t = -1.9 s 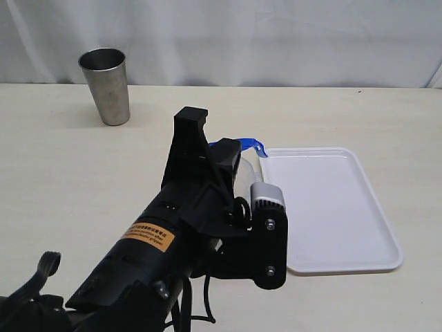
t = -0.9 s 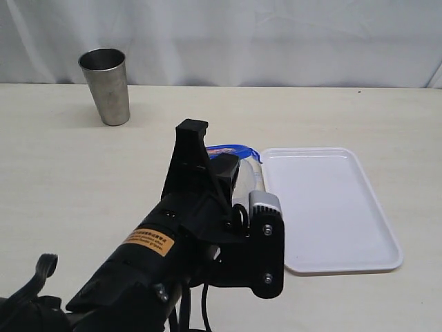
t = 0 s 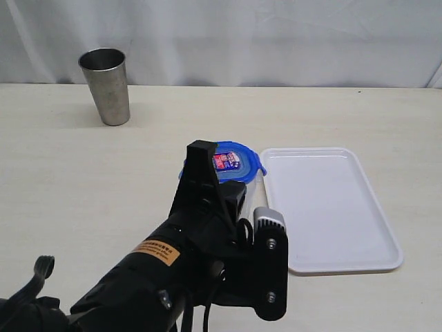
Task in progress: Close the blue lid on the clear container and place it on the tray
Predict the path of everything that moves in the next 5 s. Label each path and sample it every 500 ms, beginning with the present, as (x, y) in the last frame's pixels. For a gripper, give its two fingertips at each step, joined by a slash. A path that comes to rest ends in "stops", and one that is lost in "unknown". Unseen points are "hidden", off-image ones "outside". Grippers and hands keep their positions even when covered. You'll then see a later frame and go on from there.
blue lid: (222, 163) (219, 163) (218, 162) (220, 162) (222, 163) (223, 164) (222, 167) (220, 169) (221, 168) (222, 168) (226, 172)
robot's left gripper: (239, 187)/(239, 190) (236, 190)/(236, 193) (234, 187)/(235, 190) (235, 186)/(235, 189) (233, 177)/(233, 179) (241, 188)/(241, 191) (240, 196)/(240, 199) (238, 197)/(238, 200) (238, 197)/(238, 200) (238, 191)/(238, 194) (244, 199)/(244, 201)

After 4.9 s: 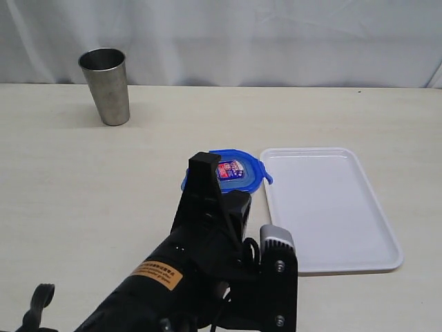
robot's left gripper: (245, 198)/(245, 201) (240, 200)/(240, 203) (239, 202)/(239, 205) (241, 204)/(242, 212) (235, 193)/(236, 208) (230, 184)/(233, 221) (222, 174)/(226, 212) (210, 181)/(216, 218) (176, 182)/(186, 219) (131, 169)/(148, 202) (50, 30)/(50, 30)

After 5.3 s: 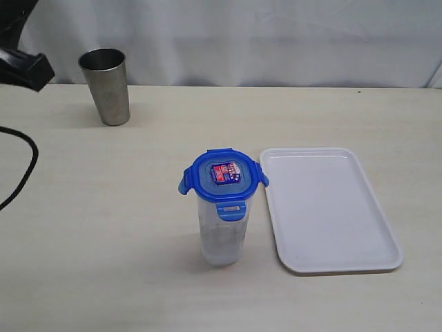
robot's left gripper: outside (107, 110)/(107, 110) (149, 196)/(149, 196) (160, 201)/(160, 201) (156, 189)/(156, 189) (157, 193)/(157, 193) (159, 193)/(159, 193) (165, 177)/(165, 177) (169, 187)/(169, 187) (172, 186)/(172, 186) (169, 222)/(169, 225)
robot's right gripper: outside outside outside outside outside (348, 105)/(351, 104) (312, 143)/(314, 142) (290, 148)/(291, 147) (291, 146)/(292, 144) (289, 153)/(290, 152) (288, 156)/(289, 154)

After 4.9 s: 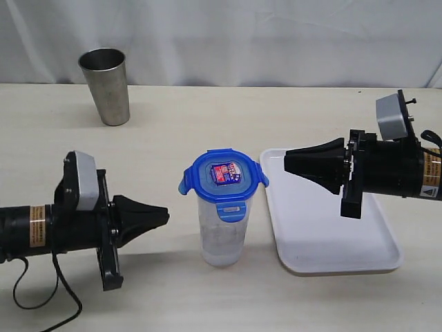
blue lid: (224, 176) (224, 176) (224, 174) (225, 172) (226, 171) (226, 171) (227, 170) (224, 163) (205, 147) (193, 138) (194, 138)
clear container: (224, 217) (224, 217) (224, 215) (224, 212) (224, 212) (224, 212) (225, 211) (222, 203) (205, 187) (194, 178) (195, 178)
robot's left gripper: (168, 215)/(168, 215) (191, 181)/(202, 238) (212, 180)/(223, 237) (228, 187)/(237, 243) (238, 179)/(250, 234) (238, 179)/(250, 233) (237, 175)/(251, 228) (236, 177)/(248, 217) (204, 157)/(220, 188) stops
robot's right gripper: (288, 156)/(289, 154) (288, 156)/(289, 154) (289, 153)/(290, 151) (289, 151)/(290, 150) (289, 151)/(290, 149) (289, 151)/(290, 149) (294, 141)/(295, 140) (320, 122)/(335, 124) (323, 64)/(347, 68) (365, 53)/(395, 47) (221, 78)/(244, 80)

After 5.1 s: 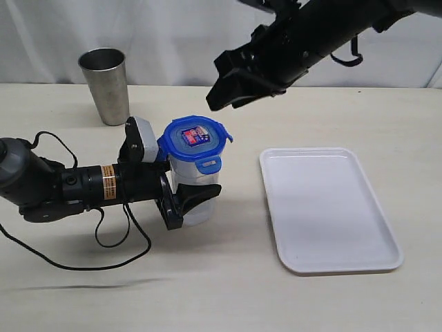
blue lid: (195, 138) (192, 138) (188, 137) (188, 136) (191, 134) (191, 135) (190, 137) (186, 137) (182, 134) (178, 131) (184, 137)
clear container: (195, 178) (194, 177) (190, 177) (190, 176) (192, 175) (192, 175) (191, 176) (189, 175) (186, 172) (183, 169) (187, 175)
robot's left gripper: (206, 158)/(221, 190) (206, 158)/(221, 190) (204, 158)/(218, 189) (202, 158)/(217, 189) (204, 158)/(219, 189) (204, 158)/(219, 189) (204, 158)/(219, 189) (203, 157)/(218, 188) (201, 155)/(217, 184) (195, 150)/(213, 178) (193, 149)/(211, 176)
robot's right gripper: (216, 99)/(238, 99) (210, 131)/(230, 131) (199, 139)/(216, 143) (196, 133)/(217, 135) (195, 97)/(221, 95) (213, 122)/(223, 102) (210, 160)/(212, 135) (208, 162)/(208, 137) (208, 165)/(206, 140) (201, 161)/(199, 138) (198, 157)/(202, 129)

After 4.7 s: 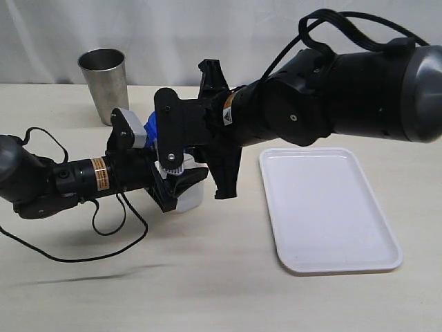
blue lid: (177, 129) (188, 143) (195, 164) (194, 198) (193, 198) (192, 205) (193, 204) (193, 177) (205, 159) (206, 150) (205, 144)
clear container: (182, 167) (190, 181) (193, 194) (189, 206) (189, 206) (186, 210) (187, 210) (189, 201) (187, 190) (185, 182) (182, 178)
robot's left gripper: (193, 149)/(211, 176) (205, 159)/(219, 190) (213, 177)/(215, 220) (217, 186)/(212, 233) (216, 185)/(211, 233) (216, 188)/(210, 236) (216, 192)/(209, 242) (209, 175)/(213, 215) (206, 175)/(212, 212) (202, 170)/(211, 205) (196, 165)/(208, 197)
robot's right gripper: (198, 158)/(196, 136) (202, 164)/(213, 132) (224, 171)/(236, 143) (186, 162)/(199, 136) (193, 169)/(200, 151) (193, 185)/(200, 169) (189, 196)/(196, 181) (212, 146)/(220, 131) (232, 153)/(243, 140) (246, 147)/(258, 135) (200, 94)/(225, 87)

